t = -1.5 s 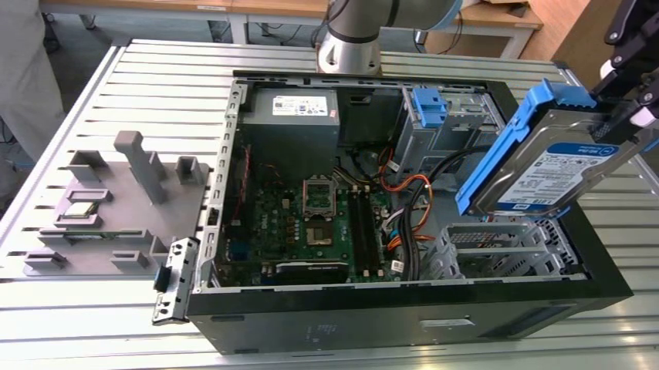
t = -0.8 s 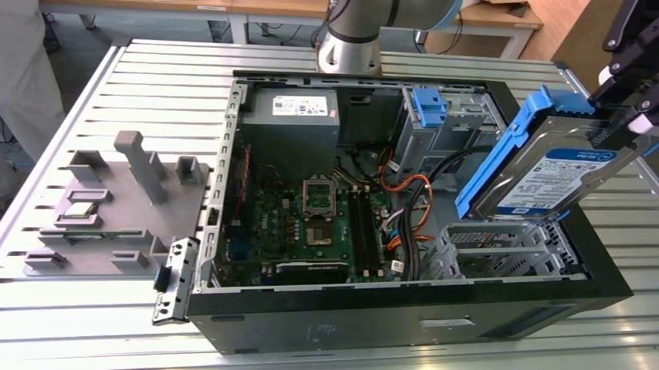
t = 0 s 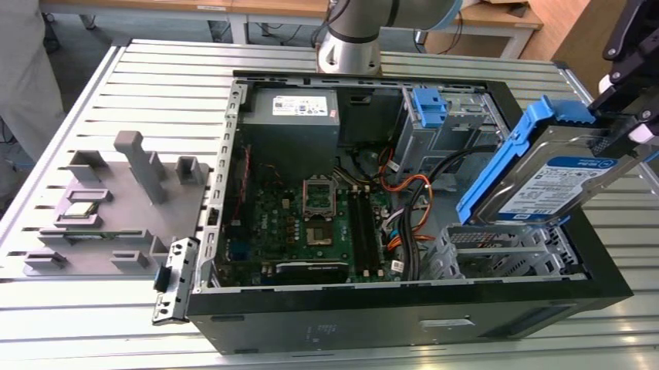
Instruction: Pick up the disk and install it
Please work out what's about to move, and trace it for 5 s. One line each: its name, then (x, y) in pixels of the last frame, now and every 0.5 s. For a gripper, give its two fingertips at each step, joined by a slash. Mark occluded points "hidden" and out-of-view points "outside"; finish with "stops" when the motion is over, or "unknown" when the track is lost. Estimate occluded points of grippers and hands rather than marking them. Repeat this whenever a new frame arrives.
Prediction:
hard disk in blue caddy: (550, 169) (548, 172) (546, 175) (544, 178) (542, 182) (540, 185) (538, 187) (537, 189) stops
gripper: (587, 122)/(602, 146) (587, 125)/(602, 150) (586, 129)/(601, 153) (583, 134)/(598, 159) (581, 140)/(595, 165) (580, 142)/(594, 167) (578, 147)/(591, 172) (576, 148)/(589, 173) (574, 151)/(587, 176) stops

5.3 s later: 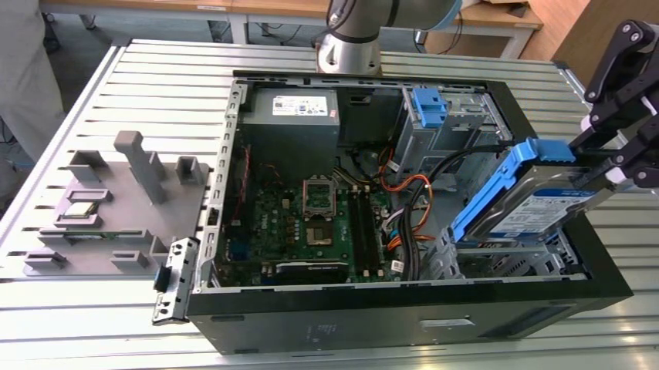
hard disk in blue caddy: (533, 193) (533, 195) (532, 196) (531, 196) (530, 198) (527, 201) (525, 204) (521, 208) (519, 211) stops
gripper: (572, 155)/(585, 180) (571, 157)/(583, 182) (570, 157)/(582, 182) (569, 158)/(581, 183) (567, 160)/(579, 185) (564, 163)/(576, 188) (560, 168)/(572, 192) (556, 173)/(567, 197) (551, 178)/(562, 202) (548, 182)/(558, 206) (547, 182)/(558, 206)

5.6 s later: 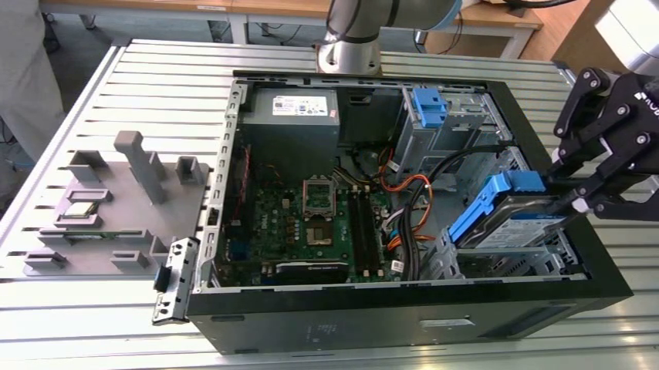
hard disk in blue caddy: (515, 216) (512, 220) (509, 223) (508, 224) (507, 224) (506, 224) stops
gripper: (547, 183)/(557, 207) (542, 189)/(552, 212) (537, 194)/(547, 217) (534, 198)/(544, 221) (534, 198)/(543, 221) (533, 194)/(545, 224) (533, 194)/(545, 224) (533, 193)/(546, 223) (534, 193)/(546, 223) (532, 193)/(545, 223) (529, 196)/(541, 226)

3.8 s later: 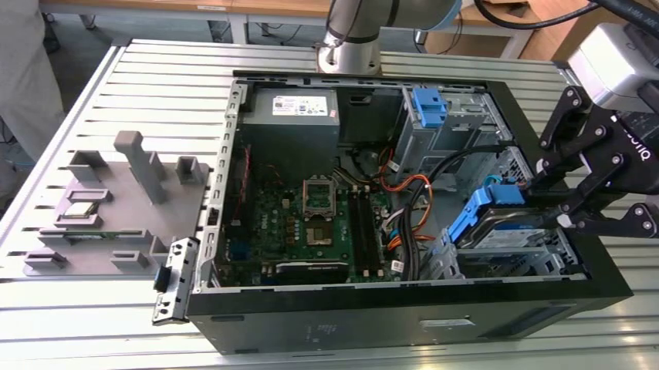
gripper: (534, 193)/(546, 223) (534, 193)/(546, 223) (529, 196)/(542, 226) (528, 197)/(541, 227) (528, 197)/(540, 226) (530, 201)/(539, 223) (530, 201)/(539, 224) (536, 194)/(546, 217) (538, 191)/(548, 214) (540, 189)/(550, 212) (545, 183)/(556, 207)

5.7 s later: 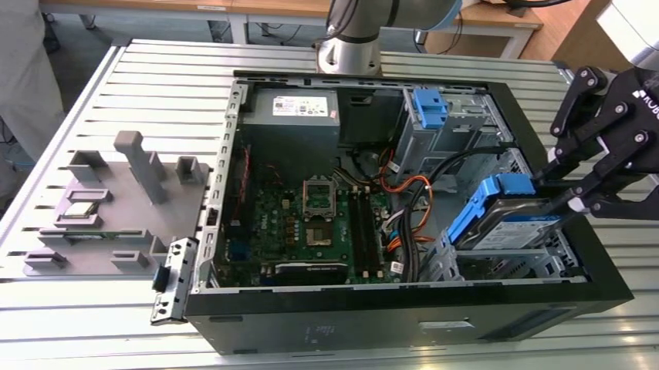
hard disk in blue caddy: (512, 217) (511, 217) (509, 220) (504, 229) (484, 251) (476, 260) stops
gripper: (542, 183)/(552, 207) (540, 183)/(551, 207) (540, 183)/(550, 207) (539, 181)/(551, 208) (537, 176)/(553, 212) (538, 177)/(555, 214) (538, 180)/(555, 216) (537, 181)/(554, 217) (532, 185)/(549, 221) (524, 191)/(539, 226) (516, 196)/(531, 231)

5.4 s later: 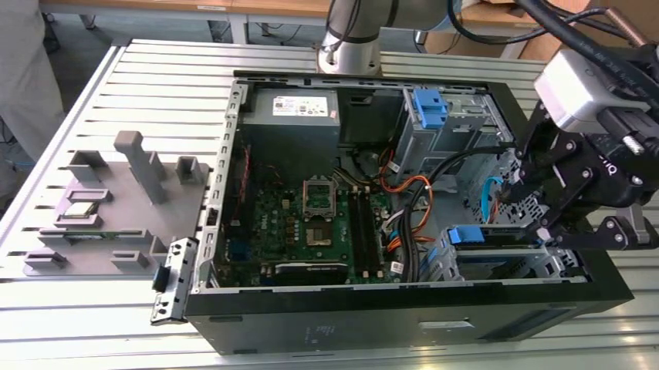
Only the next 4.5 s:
gripper: (512, 200)/(527, 235) (512, 202)/(528, 237) (514, 203)/(530, 237) (514, 203)/(530, 237) (516, 209)/(526, 231) (520, 219)/(521, 222) (521, 220)/(521, 221) (520, 221)/(520, 222) (516, 226)/(516, 226) (512, 230)/(513, 231)

